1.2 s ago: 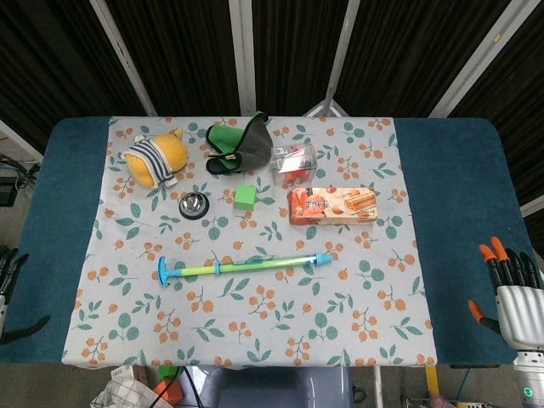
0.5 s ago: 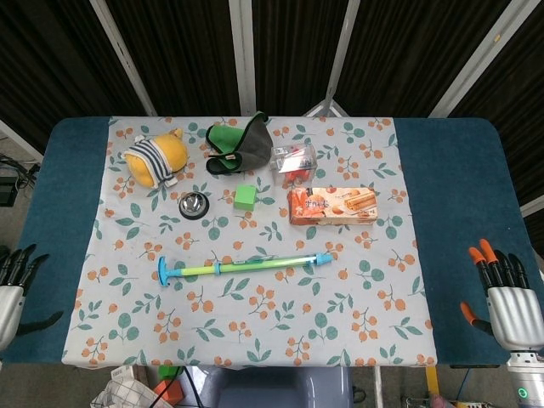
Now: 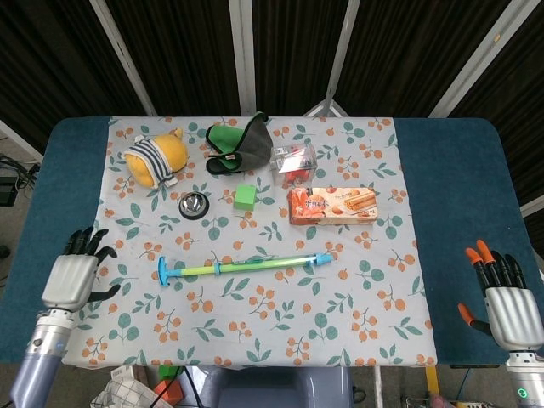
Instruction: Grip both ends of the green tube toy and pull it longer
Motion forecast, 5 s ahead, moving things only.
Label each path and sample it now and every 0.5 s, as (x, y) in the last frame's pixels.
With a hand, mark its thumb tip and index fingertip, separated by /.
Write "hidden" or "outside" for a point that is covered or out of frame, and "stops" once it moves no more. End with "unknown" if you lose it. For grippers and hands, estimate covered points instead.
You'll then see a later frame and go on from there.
green and blue tube toy: (245, 265) (245, 265) (245, 265) (246, 265) (247, 263) (260, 263) (266, 270) (265, 273) stops
left hand: (120, 286)/(116, 256) (167, 283)/(164, 260) (183, 279)/(181, 262) (185, 278)/(183, 264) (186, 277)/(185, 264) (197, 272)/(199, 259) (202, 275)/(205, 262) (202, 275)/(203, 262) stops
right hand: (460, 304)/(468, 249) (459, 304)/(467, 249) (458, 304)/(467, 249) (457, 304)/(466, 249) (456, 304)/(464, 248) (407, 298)/(404, 243) (368, 292)/(362, 243) (348, 294)/(345, 255) (340, 296)/(339, 262) (335, 296)/(332, 265) (333, 293)/(331, 269)

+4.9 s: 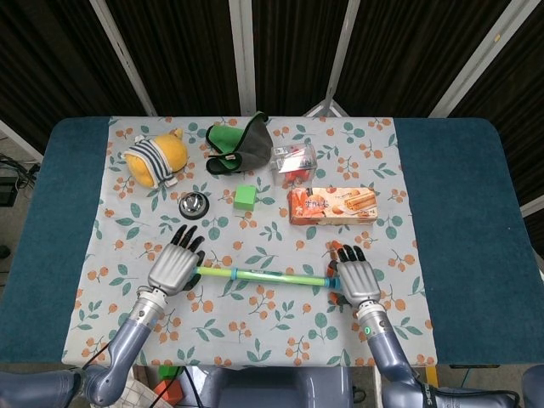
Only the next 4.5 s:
green and blue tube toy: (264, 276) (263, 276) (264, 275) (270, 275) (276, 274) (281, 272) (283, 270) (282, 273) (279, 278) (279, 279)
left hand: (200, 274)/(201, 261) (199, 274)/(200, 261) (200, 275)/(200, 263) (198, 276)/(197, 264) (188, 279)/(186, 267) (177, 279)/(176, 267) (170, 278)/(168, 267) (165, 282)/(168, 259) (161, 289)/(170, 242) (124, 300)/(124, 242)
right hand: (332, 293)/(331, 268) (337, 291)/(334, 273) (338, 288)/(337, 270) (354, 284)/(353, 269) (373, 281)/(373, 266) (392, 277)/(392, 261) (401, 275)/(401, 259) (406, 276)/(406, 254) (408, 281)/(407, 240) (429, 290)/(431, 236)

